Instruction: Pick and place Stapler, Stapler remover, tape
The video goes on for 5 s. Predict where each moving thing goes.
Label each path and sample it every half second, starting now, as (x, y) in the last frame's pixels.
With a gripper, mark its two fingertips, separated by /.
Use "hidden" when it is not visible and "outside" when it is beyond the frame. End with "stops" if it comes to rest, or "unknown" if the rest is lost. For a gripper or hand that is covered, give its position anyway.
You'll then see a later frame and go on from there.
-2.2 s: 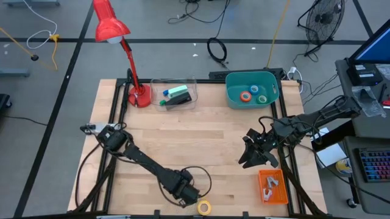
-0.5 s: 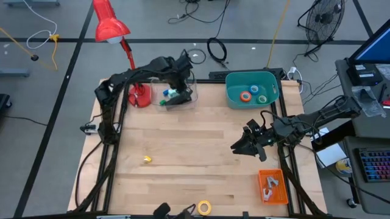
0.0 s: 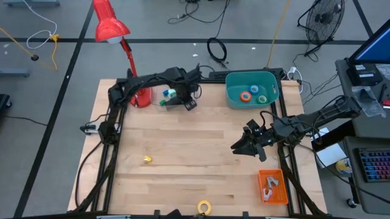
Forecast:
robot's left gripper: (186, 103)/(187, 104) (188, 104)/(189, 105) (190, 103)/(191, 105) (189, 101)/(192, 105) (187, 99)/(190, 103) (185, 90)/(188, 95) (172, 119)/(174, 122) (168, 140)/(171, 144) (168, 157)/(173, 159) (185, 175)/(189, 177) (170, 178)/(174, 179)
robot's right gripper: (233, 152)/(232, 148) (233, 150)/(231, 147) (232, 149)/(231, 146) (232, 149)/(231, 146) (232, 149)/(231, 146) (232, 148)/(230, 145) (232, 148)/(230, 145) (232, 148)/(230, 145) (238, 161)/(236, 157) (244, 168)/(241, 164) (244, 168)/(241, 164)

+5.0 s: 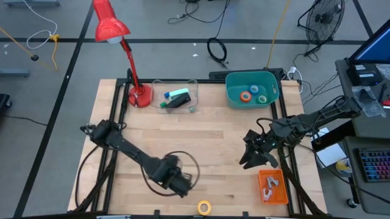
robot's left gripper: (170, 178)/(174, 179) (150, 174)/(155, 173) (139, 159)/(144, 158) (142, 158)/(145, 161) (145, 157)/(146, 163) (148, 149)/(146, 162) (143, 155)/(142, 166) (146, 155)/(145, 166) (145, 159)/(145, 166) (155, 155)/(156, 157) (178, 122)/(179, 124)
robot's right gripper: (244, 168)/(241, 164) (245, 169)/(241, 165) (246, 171)/(243, 168) (245, 169)/(242, 166) (234, 154)/(233, 151) (230, 143)/(230, 140) stops

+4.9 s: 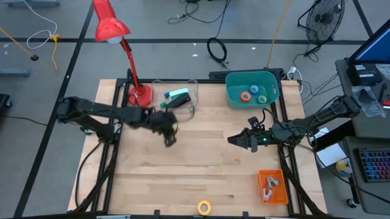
small pale green stapler: (191, 109) (191, 109) (191, 112) (191, 115) stops
yellow staple remover: (177, 129) (181, 99) hidden hidden hidden hidden (186, 113) stops
robot's left gripper: (175, 132)/(176, 134) (180, 101)/(181, 102) (188, 107)/(189, 108) (183, 109)/(184, 110) (182, 108)/(186, 113) (184, 108)/(187, 112) (185, 102)/(188, 106) (191, 142)/(192, 147) (203, 193)/(204, 198) (199, 204)/(200, 207) (202, 195)/(205, 201)
robot's right gripper: (229, 140)/(228, 139) (229, 140)/(228, 139) (229, 140)/(228, 139) (229, 140)/(228, 139) (229, 140)/(228, 139) (229, 140)/(228, 138) (229, 140)/(228, 138) (231, 141)/(229, 139) (237, 157)/(235, 155) (248, 174)/(245, 172) (251, 177)/(247, 175)

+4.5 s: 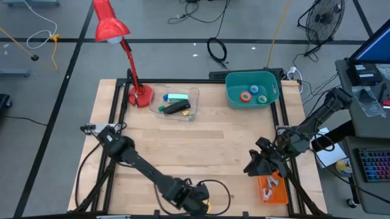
yellow tape roll: (204, 207) hidden hidden hidden hidden (233, 170) (226, 142) (233, 142) (231, 139) (232, 136) (233, 133)
robot's left gripper: (199, 204)/(200, 207) (202, 195)/(205, 201) (200, 198)/(204, 206) (198, 203)/(202, 211) (202, 201)/(203, 202) (229, 165)/(230, 166) (225, 137)/(226, 138) (233, 136)/(234, 137) (231, 134)/(232, 136) (233, 136)/(234, 137) (217, 136)/(218, 145)
robot's right gripper: (248, 174)/(245, 172) (251, 177)/(247, 175) (251, 177)/(247, 175) (250, 177)/(246, 175) (250, 177)/(247, 175) (252, 170)/(247, 167) (247, 153)/(242, 150) (239, 146)/(235, 143) (240, 146)/(236, 142) (238, 146)/(236, 143) (236, 140)/(235, 139)

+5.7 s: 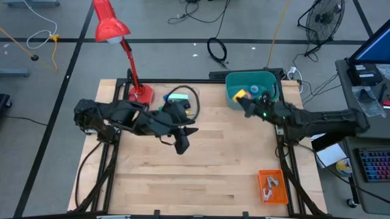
yellow tape roll: (240, 96) (240, 90) (239, 88) (237, 91) (235, 93) hidden hidden hidden (235, 96) stops
robot's left gripper: (196, 122)/(198, 129) (196, 118)/(200, 123) (197, 112)/(200, 117) (194, 110)/(198, 115) (194, 110)/(198, 115) (194, 110)/(198, 115) (194, 110)/(198, 115) (194, 109)/(198, 114) (194, 102)/(198, 107) (196, 106)/(199, 112) (195, 115)/(197, 121)
robot's right gripper: (237, 98)/(238, 97) (237, 85)/(238, 85) (233, 85)/(234, 85) (234, 89)/(235, 89) (234, 91)/(235, 90) (234, 91)/(235, 91) (234, 93)/(237, 91) (232, 91)/(237, 88) (226, 79)/(228, 78) (236, 107)/(236, 107) (237, 131)/(237, 131)

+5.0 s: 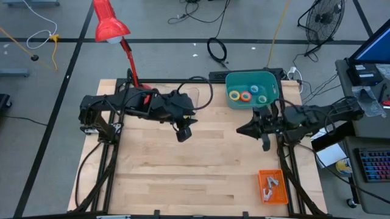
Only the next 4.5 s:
robot's left gripper: (195, 115)/(197, 121) (198, 115)/(200, 121) (203, 106)/(206, 111) (202, 101)/(206, 106) stops
robot's right gripper: (237, 131)/(237, 131) (249, 133)/(249, 133) (266, 130)/(266, 130) (263, 137)/(263, 137) (252, 145)/(252, 145) (247, 141)/(247, 141) (245, 135)/(245, 135) (243, 136)/(243, 136) (244, 136)/(244, 136) (246, 133)/(246, 133)

